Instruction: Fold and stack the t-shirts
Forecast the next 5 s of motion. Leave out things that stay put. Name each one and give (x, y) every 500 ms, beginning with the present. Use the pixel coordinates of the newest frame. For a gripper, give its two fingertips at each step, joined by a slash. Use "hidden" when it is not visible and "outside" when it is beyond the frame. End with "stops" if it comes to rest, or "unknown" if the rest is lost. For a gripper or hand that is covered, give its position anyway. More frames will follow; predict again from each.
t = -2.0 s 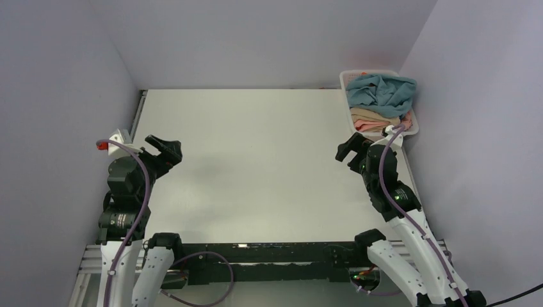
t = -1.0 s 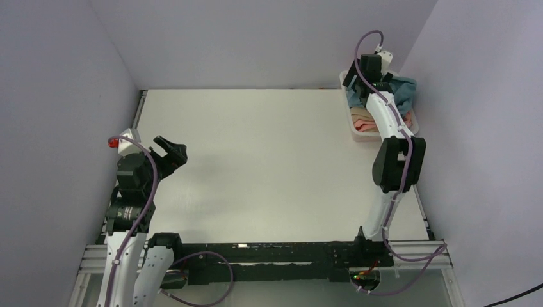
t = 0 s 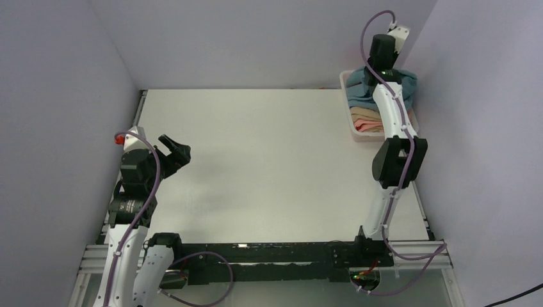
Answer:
grey-blue t-shirt: (382, 92) (383, 83) (384, 67) (370, 63) (329, 103) (297, 136) (297, 149) (299, 153) (297, 153) (282, 149) (248, 153)
robot's left gripper: (168, 159)/(188, 146) (168, 160)/(189, 147) (171, 160)/(192, 147) (175, 158)/(195, 146) (176, 158)/(196, 146) (175, 164)/(196, 152) (212, 181)/(229, 175) (240, 188)/(255, 186) (250, 183)/(250, 183) (198, 124)/(198, 124) (65, 102)/(65, 102)
robot's right gripper: (385, 64)/(385, 64) (421, 15)/(422, 15) outside outside outside (298, 48)/(298, 48) (335, 127)/(335, 127) (341, 154)/(341, 154) (341, 158)/(341, 158) (358, 112)/(358, 112) (409, 97)/(410, 96)

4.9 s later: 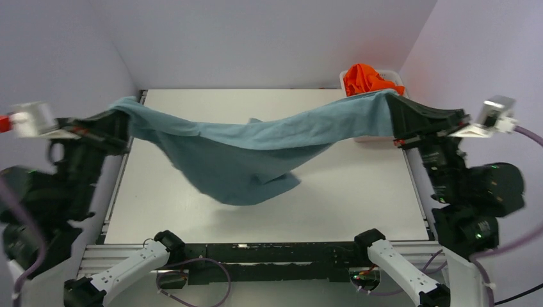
grey-blue t-shirt: (253, 145) (237, 173) (258, 177) (267, 189) (268, 192) (267, 188) (266, 185) (265, 185) stops
robot's left gripper: (130, 102)/(130, 102) outside (179, 37)/(187, 37) (196, 116)/(219, 116) (210, 162)/(231, 156) (213, 178)/(232, 171) (212, 176)/(231, 168) (211, 176)/(230, 168) (205, 178)/(226, 170) stops
robot's right gripper: (389, 91)/(389, 91) (427, 101)/(428, 101) (351, 86)/(352, 86) (316, 129)/(338, 136) (311, 152)/(334, 158) (306, 152)/(326, 158) (306, 127)/(325, 135) (305, 105)/(325, 111) (315, 139)/(334, 129) (322, 146)/(334, 134) (328, 139)/(332, 135)

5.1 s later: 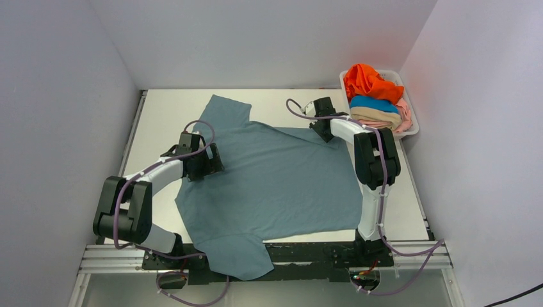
grey-blue t-shirt: (261, 184) (261, 184) (260, 184) (260, 184) (261, 186) (263, 182) (263, 182) (264, 180) (263, 152) (261, 144) (261, 144)
robot's left gripper: (203, 177)/(223, 169) (202, 176)/(223, 169) (203, 176)/(223, 168) (201, 176)/(222, 168) (201, 176)/(222, 168) (202, 174)/(222, 167) (203, 173)/(223, 164) (215, 161)/(233, 152) (222, 125)/(239, 115) (206, 111)/(225, 104) (218, 186)/(242, 184)
robot's right gripper: (329, 139)/(332, 136) (324, 139)/(328, 136) (284, 143)/(288, 137) (299, 135)/(304, 129) (320, 135)/(322, 133) (317, 111)/(327, 100) (311, 116)/(333, 109) (300, 163)/(322, 165) (296, 129)/(316, 132) (308, 126)/(330, 133) (340, 149)/(358, 165)

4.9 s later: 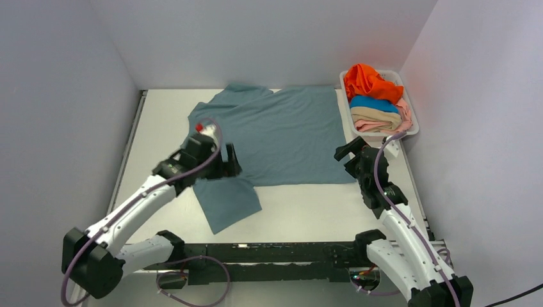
grey-blue t-shirt: (261, 144) (261, 144) (261, 144) (261, 144) (262, 146) (263, 153) (265, 155) (267, 149) (267, 142) stops
robot's left gripper: (218, 172)/(241, 169) (212, 228)/(236, 228) (221, 228)/(221, 228) (224, 222)/(224, 222) (226, 221)/(226, 221) (219, 235)/(219, 235) (230, 218)/(230, 218) (225, 163)/(225, 163) (215, 139)/(215, 139) (215, 124)/(215, 124) (205, 116)/(226, 114)
robot's right gripper: (339, 148)/(356, 164) (341, 162)/(360, 177) (343, 165)/(361, 181) (342, 176)/(356, 188) (345, 174)/(347, 175) (347, 197)/(347, 197) (347, 202)/(347, 202) (345, 183)/(346, 184) (347, 168)/(347, 168) (347, 163)/(348, 164) (337, 151)/(358, 163)

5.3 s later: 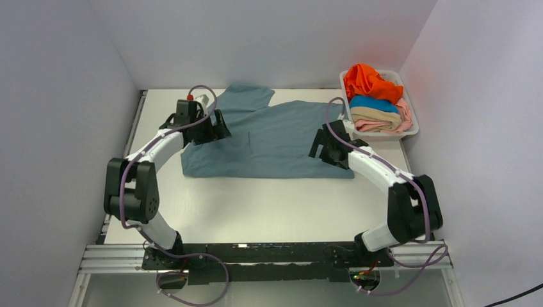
grey-blue t-shirt: (267, 139) (264, 148) (258, 165) (254, 177) (252, 179) stops
robot's left gripper: (211, 140)/(231, 135) (213, 161)/(231, 154) (201, 191)/(220, 180) (196, 203)/(215, 191) (189, 194)/(209, 181) (196, 100)/(218, 94) (207, 105)/(227, 104) (213, 107)/(231, 101) (218, 112)/(231, 106) (225, 119)/(233, 117) (223, 132)/(231, 131)
robot's right gripper: (314, 154)/(337, 162) (301, 167)/(323, 171) (298, 196)/(320, 201) (297, 209)/(318, 215) (308, 182)/(331, 190) (321, 159)/(344, 170) (319, 165)/(341, 175) (317, 168)/(339, 178) stops

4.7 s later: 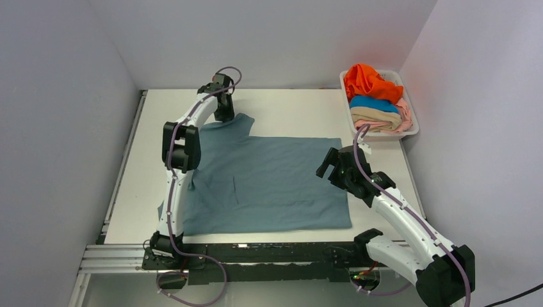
grey-blue t-shirt: (252, 181) (254, 183) (254, 183) (253, 181) (253, 182) (253, 183) (253, 183) (253, 184) (254, 189) (254, 193) (255, 196)
robot's left gripper: (225, 122)/(232, 121) (225, 138)/(229, 138) (225, 140)/(225, 140) (220, 119)/(220, 119) (222, 130)/(222, 130) (219, 129)/(219, 129) (217, 128)/(217, 128) (214, 132)/(214, 132) (208, 145)/(208, 145) (199, 161)/(199, 161) (192, 183)/(192, 183)
robot's right gripper: (319, 170)/(340, 181) (318, 171)/(340, 181) (319, 160)/(342, 169) (313, 134)/(335, 141) (315, 135)/(333, 140) (326, 142)/(337, 146) (333, 146)/(333, 146) (333, 146)/(334, 146) (333, 154)/(333, 154) (340, 161)/(340, 161) (341, 163)/(341, 163)

